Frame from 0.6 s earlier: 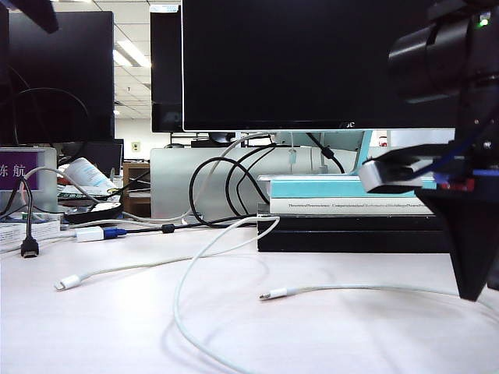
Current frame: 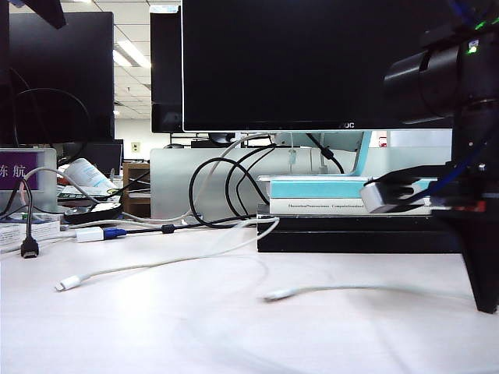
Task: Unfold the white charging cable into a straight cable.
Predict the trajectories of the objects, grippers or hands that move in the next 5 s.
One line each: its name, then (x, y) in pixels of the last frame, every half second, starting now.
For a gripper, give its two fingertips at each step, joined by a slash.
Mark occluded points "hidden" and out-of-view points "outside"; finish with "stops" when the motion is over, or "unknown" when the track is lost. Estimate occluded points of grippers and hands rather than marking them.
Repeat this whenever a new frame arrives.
white charging cable: (253, 279) (270, 278) (296, 273) (302, 266) stops
left gripper: (58, 29)/(66, 25) (58, 29)/(66, 25) (58, 29)/(65, 25) (59, 29)/(66, 25) (43, 25)/(50, 21) (20, 20)/(27, 16) outside outside outside outside outside
right gripper: (487, 312)/(495, 307) (488, 253)/(497, 249) outside outside outside outside outside outside outside outside outside

